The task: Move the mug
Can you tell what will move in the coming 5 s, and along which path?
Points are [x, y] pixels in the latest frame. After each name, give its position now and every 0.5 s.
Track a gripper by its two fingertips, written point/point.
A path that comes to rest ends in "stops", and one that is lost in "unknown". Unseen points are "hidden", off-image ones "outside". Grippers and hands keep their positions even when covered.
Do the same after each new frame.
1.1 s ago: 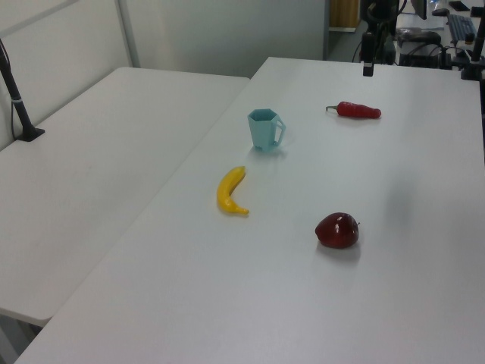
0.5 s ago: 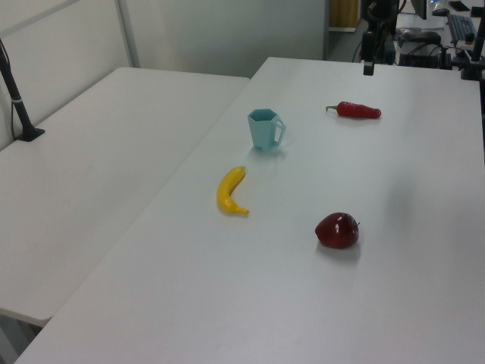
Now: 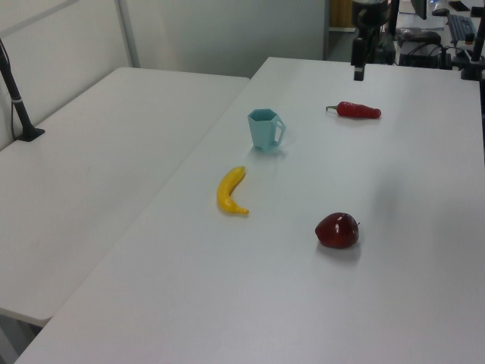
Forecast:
light blue hexagonal mug: [265, 129] [265, 129] [265, 129] [265, 129] [265, 129] [265, 129] [265, 129] [265, 128] [263, 123] [271, 108] [299, 93]
gripper: [369, 64]/[359, 80] [326, 77]/[315, 93] [294, 107]/[282, 122] [285, 124]/[272, 138] [287, 127]/[274, 140] [286, 136]/[275, 145] [284, 139]/[276, 145] [282, 136]/[276, 140] [280, 133]/[276, 137] [286, 113]/[281, 117] [316, 100]/[312, 103]

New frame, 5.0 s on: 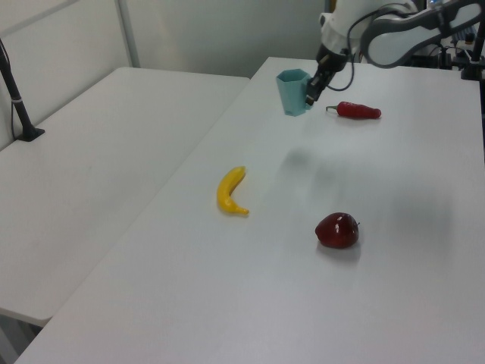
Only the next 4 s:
light blue hexagonal mug: [296, 92] [333, 111] [349, 138] [346, 149] [338, 154] [344, 156] stops
gripper: [313, 100]/[310, 103] [356, 116]/[352, 120] [371, 141]/[369, 146] [367, 150]/[366, 155] [359, 157]/[358, 162] [367, 152]/[363, 167] [363, 109]/[356, 129] [365, 65]/[356, 82] [372, 48]/[362, 62]

